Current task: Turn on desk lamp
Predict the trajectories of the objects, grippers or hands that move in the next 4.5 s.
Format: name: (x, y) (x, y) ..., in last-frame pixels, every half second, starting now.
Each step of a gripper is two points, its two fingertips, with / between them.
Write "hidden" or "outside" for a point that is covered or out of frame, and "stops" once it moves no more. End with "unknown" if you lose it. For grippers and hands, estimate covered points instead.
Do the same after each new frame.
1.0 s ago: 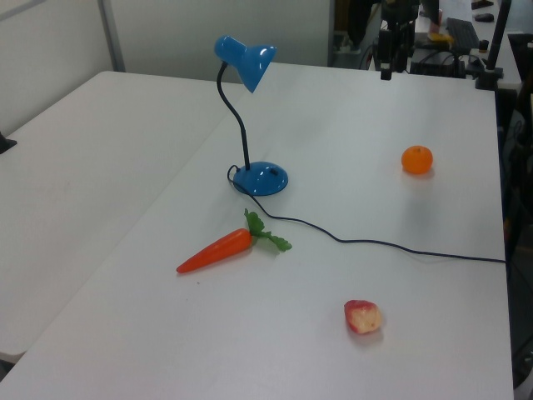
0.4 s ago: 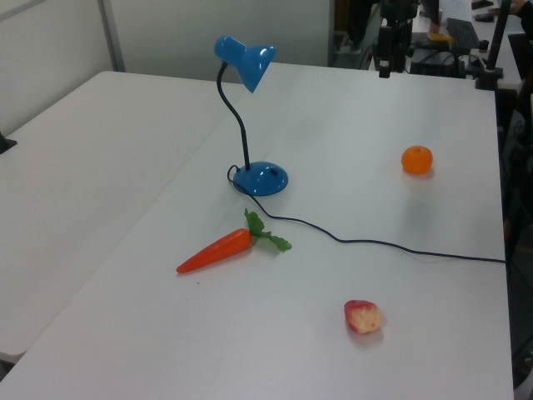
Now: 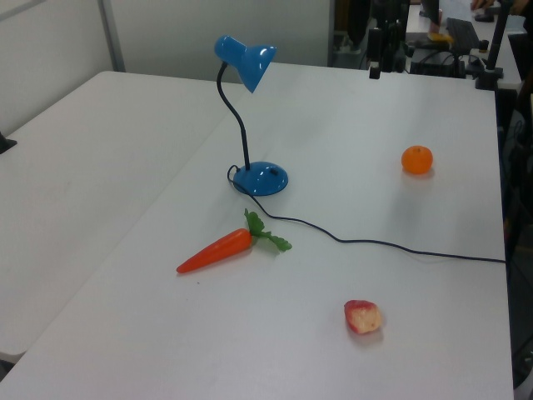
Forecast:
gripper: (386, 73)/(374, 79) (364, 84)/(364, 84) (325, 107)/(325, 107) (291, 138)/(291, 138) (283, 156)/(283, 156) (279, 162)/(279, 162) (275, 169)/(275, 169) (270, 169)/(270, 169) (267, 167)/(266, 167) (295, 149)/(294, 149)

